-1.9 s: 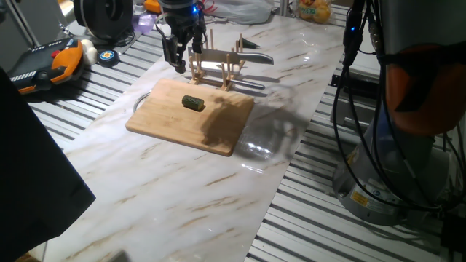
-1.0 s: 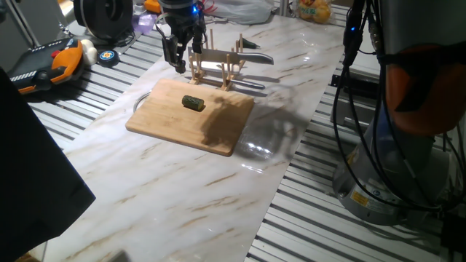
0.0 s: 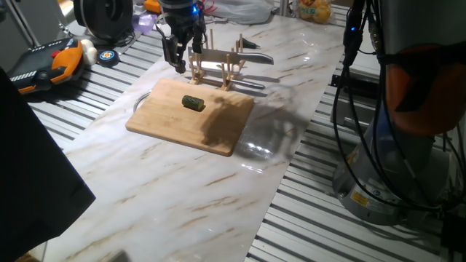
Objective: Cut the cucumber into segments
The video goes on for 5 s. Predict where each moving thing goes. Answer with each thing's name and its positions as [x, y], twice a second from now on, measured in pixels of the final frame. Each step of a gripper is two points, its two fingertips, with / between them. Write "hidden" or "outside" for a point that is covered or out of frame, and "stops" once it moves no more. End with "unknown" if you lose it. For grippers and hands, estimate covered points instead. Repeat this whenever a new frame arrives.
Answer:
gripper: [179, 70]/[197, 51] [178, 70]/[198, 49] [179, 69]/[197, 46] [180, 64]/[197, 43] [180, 64]/[197, 43] [180, 64]/[197, 43] [181, 63]/[198, 42] [184, 59]/[200, 38] [187, 57]/[202, 37] [191, 59]/[204, 40] [193, 57]/[206, 38]

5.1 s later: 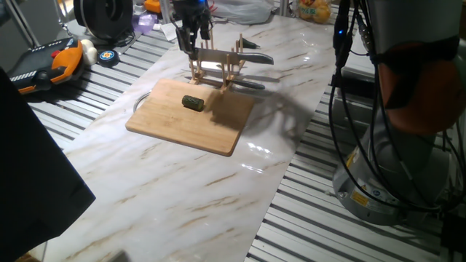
gripper: [193, 57]/[207, 38] [197, 54]/[210, 36] [198, 56]/[211, 37] [205, 53]/[217, 36] [208, 50]/[218, 35] [211, 51]/[221, 36] [210, 50]/[220, 37] [212, 56]/[221, 43] [216, 62]/[226, 49] [217, 64]/[227, 52] [216, 64]/[226, 53]

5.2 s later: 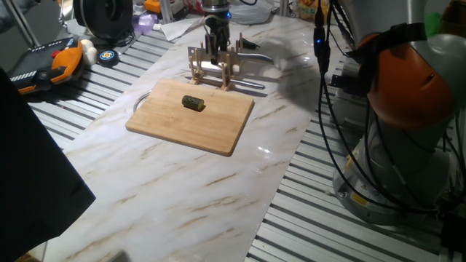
steel cleaver knife: [222, 60] [222, 60] [222, 60] [222, 60] [222, 60] [222, 60] [222, 60] [222, 60] [221, 58] [218, 51] [220, 47]
gripper: [216, 64]/[226, 53] [218, 62]/[228, 52] [220, 62]/[227, 54] [220, 62]/[226, 56] [221, 61]/[226, 57] [222, 61]/[226, 57] [222, 60]/[225, 58] [223, 59]/[224, 59] [222, 58]/[223, 58] [218, 50]/[219, 50] [220, 45]/[220, 45]

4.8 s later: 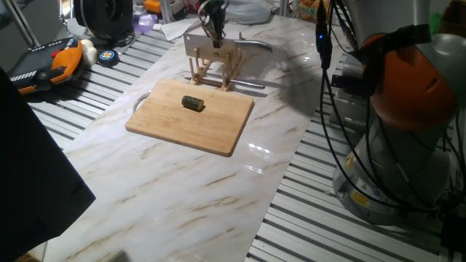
steel cleaver knife: [220, 47] [220, 46] [217, 38] [211, 37] [203, 46] [197, 57] [193, 69] [191, 73] [189, 77] [188, 80] [188, 82]
gripper: [220, 46]/[220, 45] [220, 43]/[220, 43] [218, 34]/[218, 34] [209, 33]/[209, 33] [201, 42]/[201, 41] [196, 57]/[196, 56] [191, 68]/[191, 67] [189, 72]/[189, 71] [188, 74]/[188, 74] [187, 79]/[188, 78] [187, 80]/[188, 80]

